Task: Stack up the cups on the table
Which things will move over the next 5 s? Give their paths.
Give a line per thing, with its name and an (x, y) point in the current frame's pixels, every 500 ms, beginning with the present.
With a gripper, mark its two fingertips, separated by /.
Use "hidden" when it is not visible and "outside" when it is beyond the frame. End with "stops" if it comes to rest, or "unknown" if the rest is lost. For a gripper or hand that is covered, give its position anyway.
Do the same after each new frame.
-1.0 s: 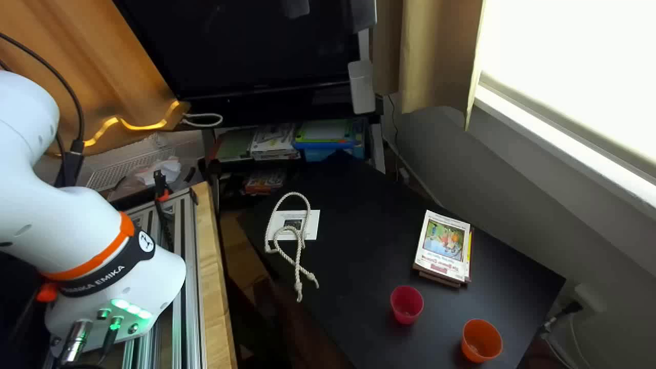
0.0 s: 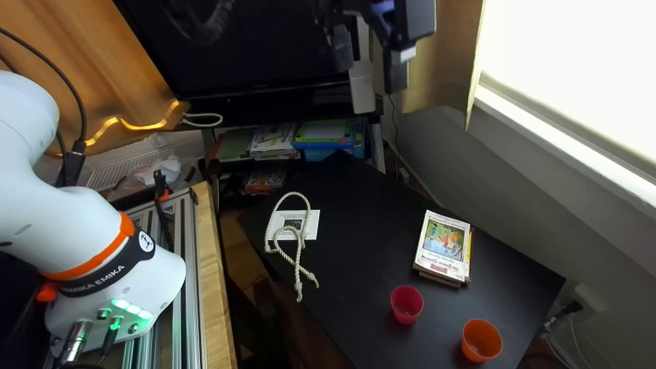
red plastic cup: (407, 304) (407, 304) (407, 304) (407, 304) (407, 304) (407, 304) (407, 304) (407, 304) (407, 306) (410, 308) (423, 308)
gripper: (398, 91)/(348, 73) (402, 164)/(377, 135) (410, 211)/(392, 178) (411, 214)/(395, 180) (394, 262)/(385, 226) (390, 302)/(385, 265) (394, 312)/(390, 275) (404, 333)/(404, 295) (409, 335)/(410, 300) (413, 327)/(414, 310) (423, 319)/(423, 317)

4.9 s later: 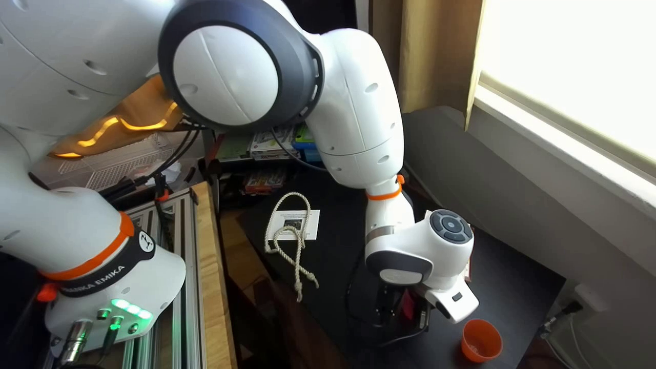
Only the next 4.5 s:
red plastic cup: (415, 305) (442, 315) hidden hidden hidden (476, 342) stops
gripper: (417, 319)/(417, 316) (447, 330)/(447, 328) (460, 339)/(460, 337) (471, 342)/(471, 340) (477, 349)/(478, 347) (481, 351)/(481, 349) (481, 351)/(482, 349) (479, 362)/(485, 339) (478, 366)/(488, 324) (481, 359)/(492, 314)

